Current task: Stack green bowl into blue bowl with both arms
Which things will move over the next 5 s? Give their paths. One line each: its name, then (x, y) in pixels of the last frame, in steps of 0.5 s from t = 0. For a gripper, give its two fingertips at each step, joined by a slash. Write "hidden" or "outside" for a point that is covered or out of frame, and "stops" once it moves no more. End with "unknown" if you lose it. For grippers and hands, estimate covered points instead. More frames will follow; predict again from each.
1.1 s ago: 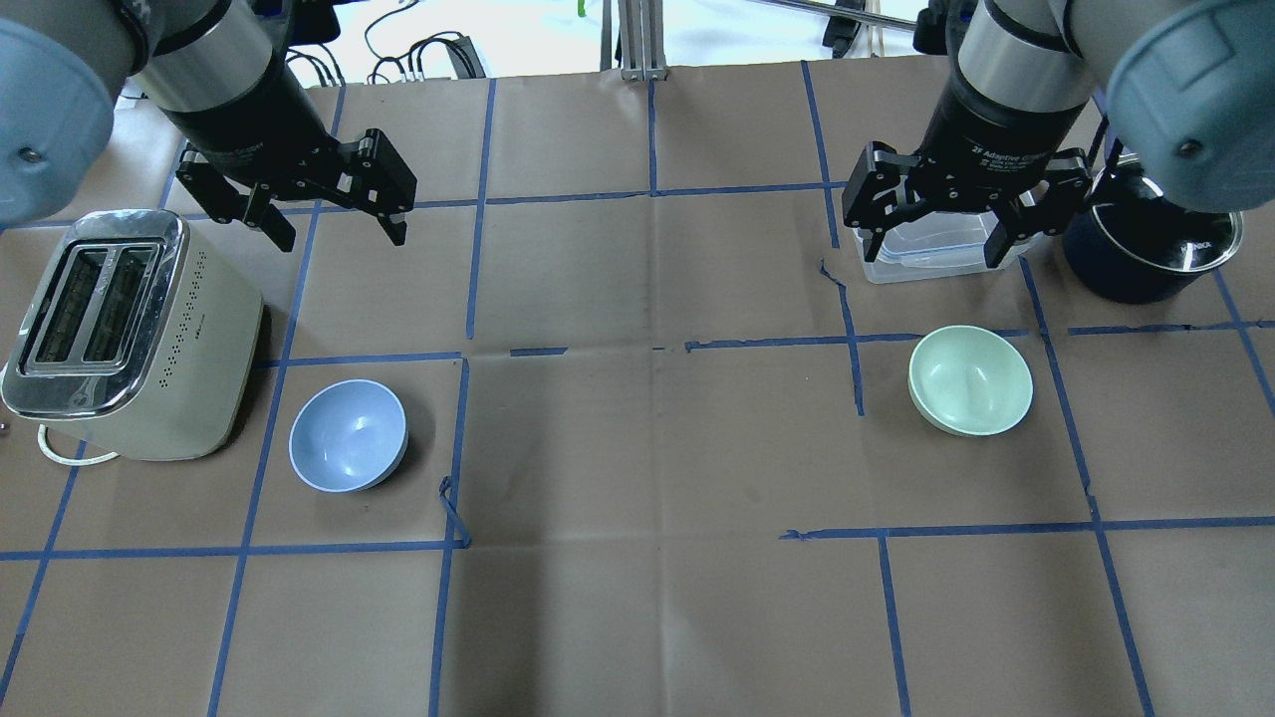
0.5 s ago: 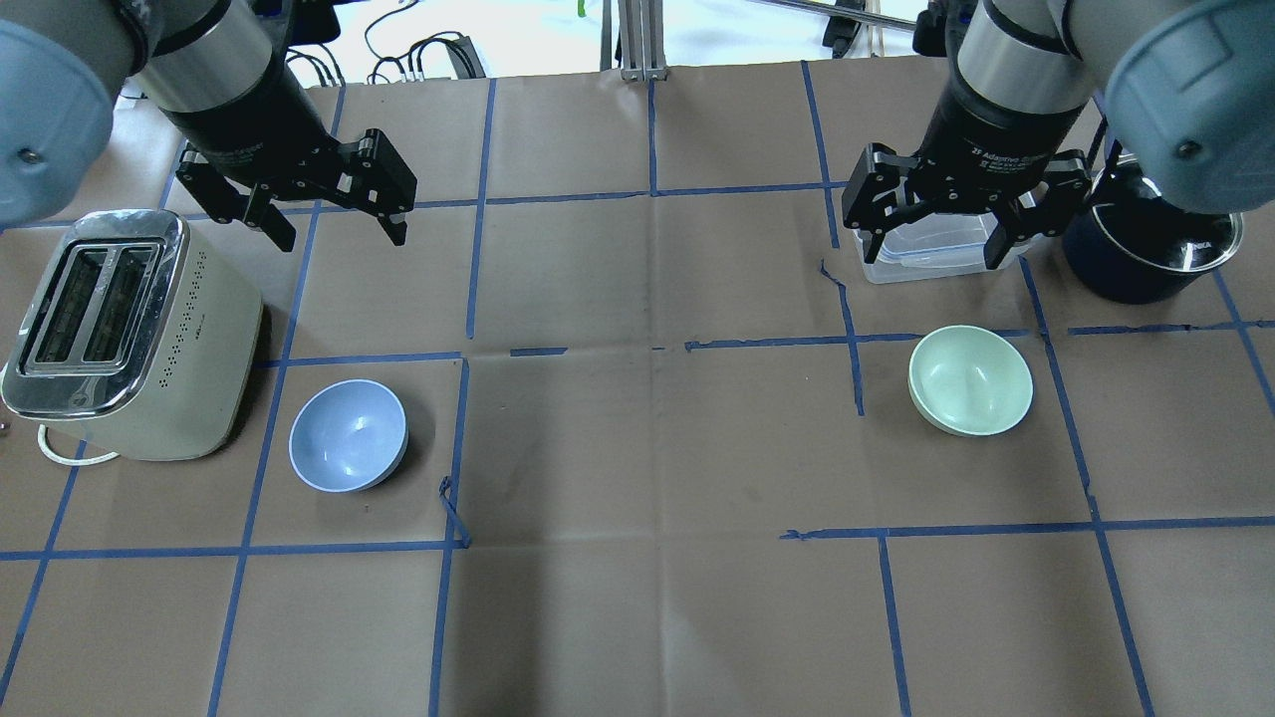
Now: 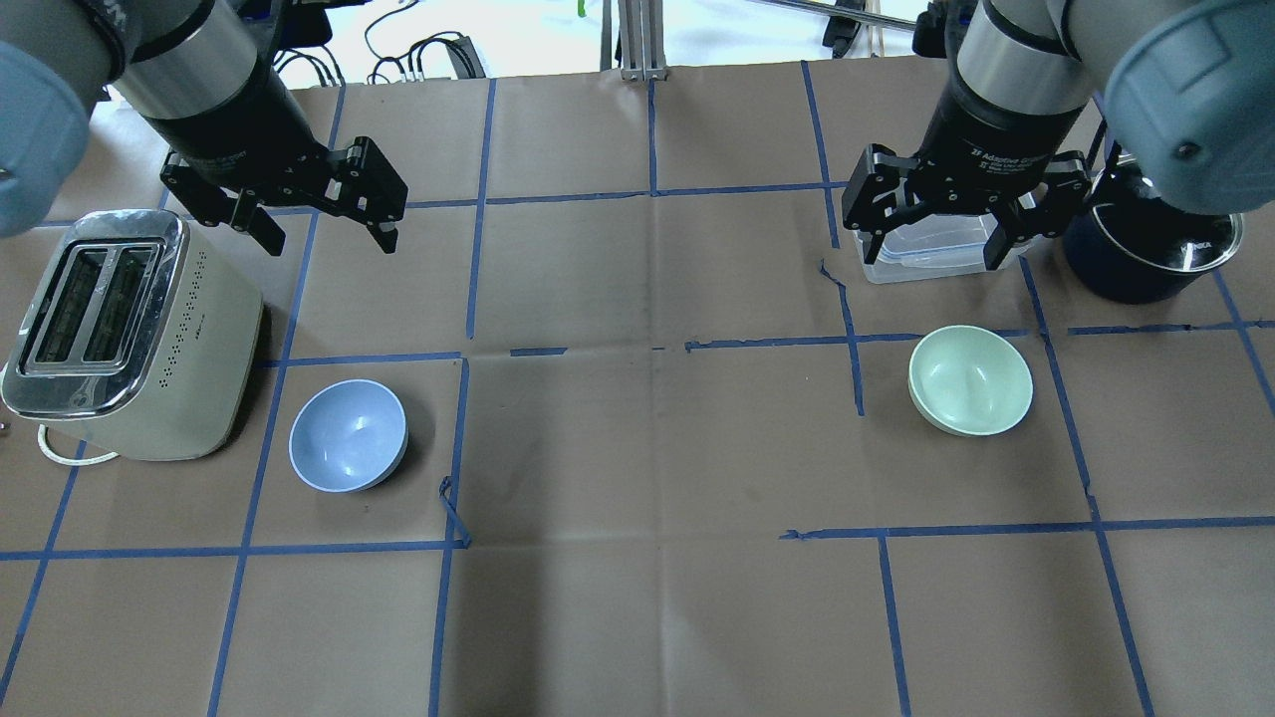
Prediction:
blue bowl: (349, 436) (349, 436) (349, 436) (349, 436) (347, 435) (354, 405) (423, 342) (554, 321) (637, 337) stops
green bowl: (970, 380) (970, 380) (970, 380) (970, 380) (970, 380) (970, 380) (970, 380) (970, 380) (1001, 330) (1014, 267) (973, 236)
robot's left gripper: (284, 250)/(388, 246) (287, 298)/(384, 302) (306, 372)/(390, 373) (362, 422)/(428, 424) (385, 434)/(422, 435) (403, 403)/(407, 403) (497, 341)/(501, 341) (647, 327)/(651, 327) (672, 338)/(679, 339) (637, 317)/(692, 323) (528, 294)/(616, 298)
robot's right gripper: (871, 256)/(981, 262) (906, 251)/(1015, 254) (1023, 273)/(1129, 279) (1075, 326)/(1177, 333) (1036, 346)/(1123, 350) (1004, 368)/(1083, 370) (994, 391)/(1064, 393) (1021, 396)/(1029, 396) (1056, 335)/(1060, 336) (1081, 263)/(1086, 263) (1031, 243)/(1036, 244)

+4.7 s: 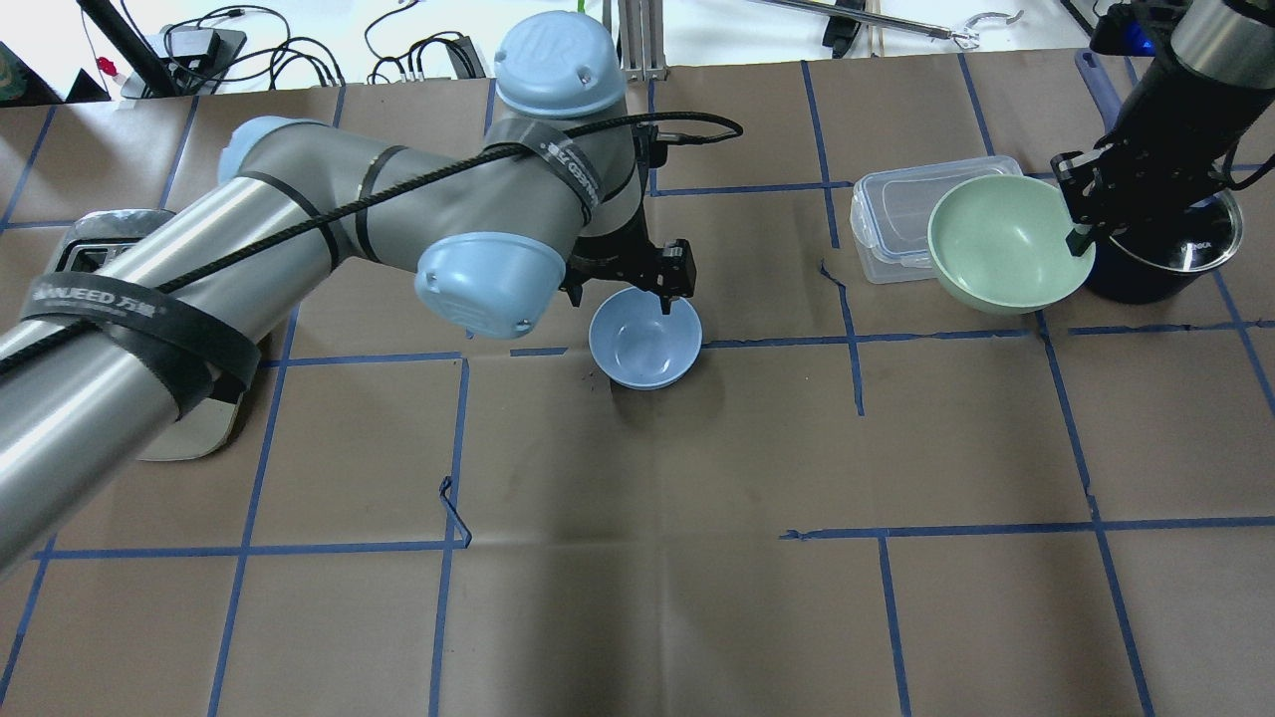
green bowl: (1010, 243) (940, 230) (815, 249) (687, 270) (631, 288) (648, 302) (642, 317) (645, 328) stops
robot's left gripper: (588, 298)/(668, 304) (454, 290)/(549, 288) (359, 265)/(459, 261) (339, 266)/(439, 262) (327, 267)/(428, 263) (325, 267)/(426, 263) (326, 268)/(427, 264) (326, 267)/(427, 263) (328, 269)/(428, 264) (314, 279)/(415, 275) (298, 284)/(400, 282)
robot's right gripper: (1071, 250)/(1076, 250) (947, 239)/(952, 239) (739, 264)/(744, 265) (669, 295)/(673, 296) (698, 306)/(702, 307) (703, 319)/(706, 320) (688, 321)/(699, 325) (671, 289)/(729, 308) (702, 237)/(790, 263) (834, 232)/(944, 244) (874, 238)/(988, 248)

